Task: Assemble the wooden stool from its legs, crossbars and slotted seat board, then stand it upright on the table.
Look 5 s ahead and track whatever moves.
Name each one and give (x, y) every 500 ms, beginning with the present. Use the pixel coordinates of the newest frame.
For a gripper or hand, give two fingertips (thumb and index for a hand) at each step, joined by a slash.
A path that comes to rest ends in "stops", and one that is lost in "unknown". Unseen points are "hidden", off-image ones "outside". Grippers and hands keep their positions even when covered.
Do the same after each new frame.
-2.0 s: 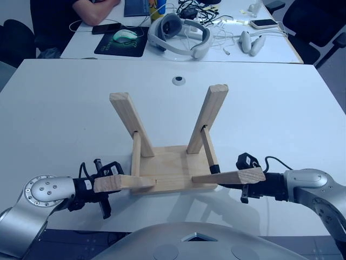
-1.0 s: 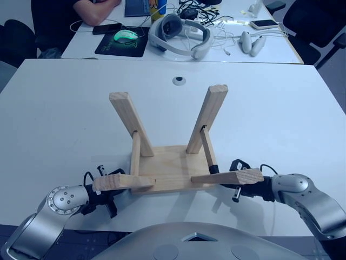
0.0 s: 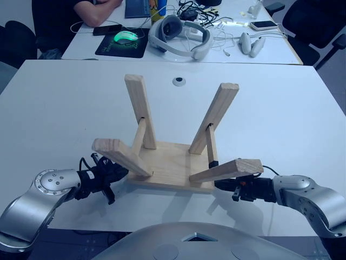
wooden stool: (174, 147) (170, 129) (167, 118) (166, 117) stops
left gripper: (128, 170)/(129, 172) (124, 156)/(125, 158) (120, 141)/(120, 144) (117, 141)/(118, 143) (118, 150)/(119, 151) (123, 147)/(124, 149) (125, 150)/(126, 152) (123, 155)/(124, 156) (116, 168)/(117, 170) (109, 164)/(111, 164) (110, 135)/(111, 136)
right gripper: (214, 183)/(214, 185) (216, 166)/(216, 168) (216, 150)/(216, 152) (214, 142)/(214, 144) (211, 150)/(211, 151) (206, 150)/(206, 152) (205, 151)/(205, 154) (206, 154)/(206, 155) (211, 156)/(211, 158) (208, 157)/(208, 159) (207, 159)/(207, 161)

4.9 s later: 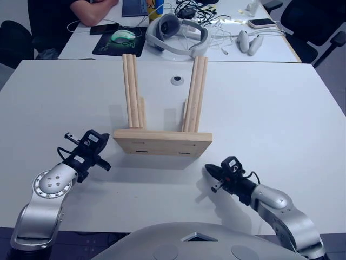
wooden stool: (164, 116) (165, 116) (165, 116) (164, 116) (163, 114) (163, 113) (163, 113) (164, 113) (159, 108) stops
left gripper: (108, 134)/(109, 135) (115, 138)/(116, 140) (120, 143)/(121, 145) (121, 144)/(122, 146) (120, 141)/(121, 143) (118, 138)/(120, 139) (121, 143)/(122, 145) (121, 143)/(122, 145) (127, 137)/(128, 139) (115, 144)/(116, 146) (114, 132)/(115, 134)
right gripper: (205, 165)/(204, 166) (208, 153)/(207, 154) (204, 153)/(204, 154) (203, 154)/(202, 155) (203, 150)/(202, 152) (201, 150)/(201, 152) (200, 152)/(200, 154) (200, 153)/(200, 154) (196, 148)/(195, 150) (194, 153)/(193, 155) (190, 153)/(190, 155)

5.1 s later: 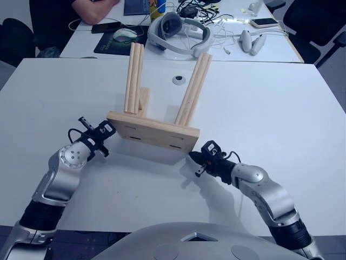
wooden stool: (158, 106) (158, 106) (158, 106) (158, 106) (160, 108) (163, 110) (166, 110) (169, 110) (175, 96) (171, 77) (176, 65)
left gripper: (115, 128)/(116, 130) (121, 130)/(122, 132) (99, 123)/(105, 127) (99, 118)/(110, 128) (106, 118)/(117, 132) (112, 120)/(123, 136) (119, 124)/(127, 138) (125, 127)/(131, 139) (123, 103)/(128, 109) (120, 70)/(125, 66) (102, 55)/(106, 43)
right gripper: (189, 153)/(189, 154) (197, 153)/(196, 154) (207, 145)/(203, 151) (194, 139)/(186, 153) (193, 140)/(185, 153) (196, 142)/(188, 152) (202, 140)/(195, 149) (208, 138)/(201, 146) (213, 121)/(206, 127) (204, 86)/(198, 83) (209, 70)/(207, 53)

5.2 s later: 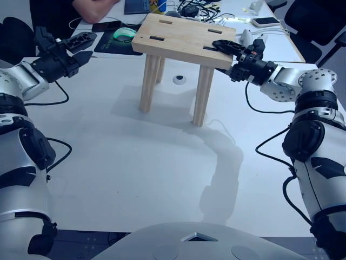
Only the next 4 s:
wooden stool: (180, 61) (187, 63) (193, 64) stops
left gripper: (93, 51)/(97, 35) (81, 63)/(78, 44) (86, 76)/(86, 58) (86, 71)/(79, 59) (83, 56)/(62, 54) (81, 28)/(37, 29) (89, 23)/(44, 23) (95, 22)/(49, 22) (97, 27)/(52, 27)
right gripper: (212, 65)/(212, 43) (225, 61)/(231, 34) (231, 63)/(237, 40) (244, 62)/(255, 45) (260, 57)/(276, 54) (279, 23)/(310, 24) (269, 30)/(301, 31) (260, 36)/(292, 38) (253, 41)/(283, 42)
human hand on the left: outside outside outside outside outside outside outside (125, 15)/(133, 17) (124, 25)/(132, 28)

